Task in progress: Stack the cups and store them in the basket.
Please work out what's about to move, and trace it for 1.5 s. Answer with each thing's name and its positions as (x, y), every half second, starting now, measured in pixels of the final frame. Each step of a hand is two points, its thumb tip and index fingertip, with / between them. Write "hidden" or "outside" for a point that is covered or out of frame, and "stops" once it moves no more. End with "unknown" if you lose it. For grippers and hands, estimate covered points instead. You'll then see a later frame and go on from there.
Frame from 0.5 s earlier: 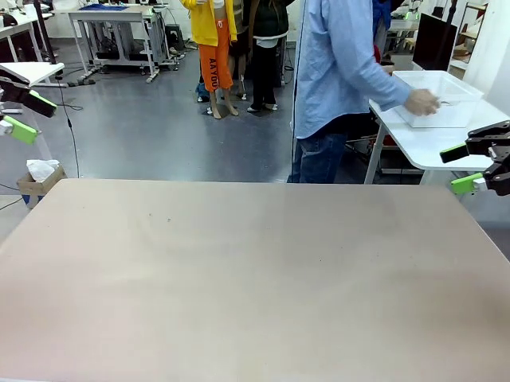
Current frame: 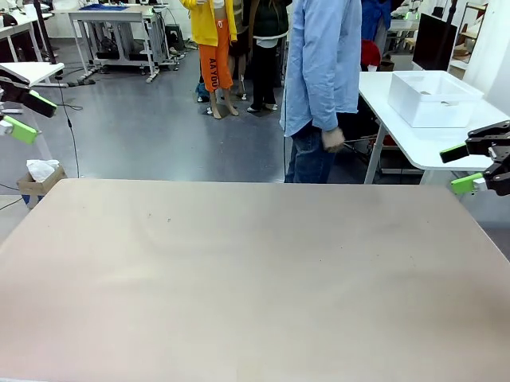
person's hand: (343, 141)/(340, 149) (310, 151)/(316, 154) (301, 153)/(306, 156) (304, 154)/(308, 158)

